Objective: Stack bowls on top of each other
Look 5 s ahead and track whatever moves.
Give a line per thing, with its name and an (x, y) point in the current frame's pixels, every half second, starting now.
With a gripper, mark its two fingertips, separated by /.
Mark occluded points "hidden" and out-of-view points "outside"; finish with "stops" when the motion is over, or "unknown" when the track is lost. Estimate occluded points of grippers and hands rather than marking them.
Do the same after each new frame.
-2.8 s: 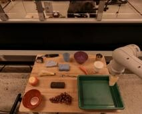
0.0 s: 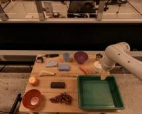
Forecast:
red bowl: (32, 99) (32, 99) (32, 99) (32, 99) (32, 99) (32, 99) (32, 99) (32, 99) (32, 99) (34, 100) (39, 94)
robot's right gripper: (102, 78)/(99, 63) (98, 75)/(96, 61) (95, 77)/(91, 62) (85, 93)/(78, 76) (70, 106)/(60, 89) (51, 112)/(40, 97) (41, 109)/(35, 99) (40, 113)/(30, 97) (39, 113)/(29, 99) (40, 109)/(36, 104) (39, 106)/(38, 105)

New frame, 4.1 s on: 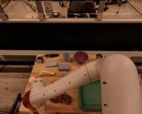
red bowl: (32, 99) (34, 100) (40, 93) (46, 86) (52, 79) (57, 72) (63, 65) (65, 63) (66, 61) (67, 60) (68, 60)
robot's right gripper: (40, 112)/(30, 99) (40, 109)/(37, 105) (39, 105)/(38, 104) (42, 93)/(41, 92) (53, 81)/(53, 80) (68, 71)/(67, 69) (67, 70)/(67, 69) (71, 69)/(70, 68) (72, 68)/(71, 67) (71, 67)/(71, 66) (73, 66)/(72, 65)

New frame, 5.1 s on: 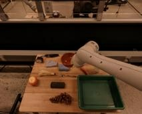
red bowl: (69, 60) (68, 58) (70, 55) (73, 53) (75, 51) (78, 49) (80, 48) (81, 47) (82, 45) stops
robot's right gripper: (73, 66)/(72, 65) (72, 64)/(72, 63) (73, 61)/(73, 60) (76, 58)/(76, 57) (79, 55)/(79, 54) (80, 55)/(80, 54) (82, 54)/(82, 53) (83, 53)/(83, 52) (84, 51)/(84, 50) stops

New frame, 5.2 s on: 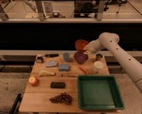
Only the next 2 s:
red bowl: (82, 46) (83, 48) (82, 49) (81, 51) (81, 52)
robot's right gripper: (84, 51)/(84, 51) (85, 54)/(85, 53) (84, 55)/(84, 54) (84, 56)/(83, 55) (83, 57)/(83, 56)

